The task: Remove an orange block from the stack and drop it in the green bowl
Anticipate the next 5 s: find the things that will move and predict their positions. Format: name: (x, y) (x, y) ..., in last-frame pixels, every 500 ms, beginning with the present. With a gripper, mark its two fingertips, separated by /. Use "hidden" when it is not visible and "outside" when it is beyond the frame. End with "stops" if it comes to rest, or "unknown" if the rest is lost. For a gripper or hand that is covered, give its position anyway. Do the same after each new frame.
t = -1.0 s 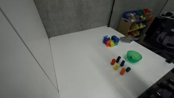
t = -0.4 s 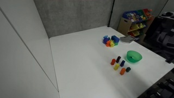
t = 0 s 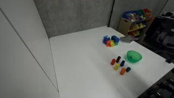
orange block: (124, 69) (124, 69) (124, 69) (124, 69) (124, 69) (124, 69) (124, 69) (124, 70) (123, 68) (128, 61) (134, 53)
gripper: outside/(170, 36) outside/(167, 37) (159, 39)/(152, 42) (148, 51)/(142, 55) (142, 62)/(134, 66) (136, 69)/(128, 72) (130, 69)/(123, 72) (126, 70)/(123, 71) (125, 69)/(123, 70) (128, 60)/(126, 61) (135, 54)/(133, 54)

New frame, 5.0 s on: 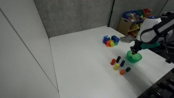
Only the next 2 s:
orange block: (134, 53) (136, 55) (133, 58) stops
gripper: (135, 54)/(133, 54) (138, 55)/(136, 56) (139, 56)/(134, 57) (141, 52)/(132, 53) (145, 50)/(137, 52)

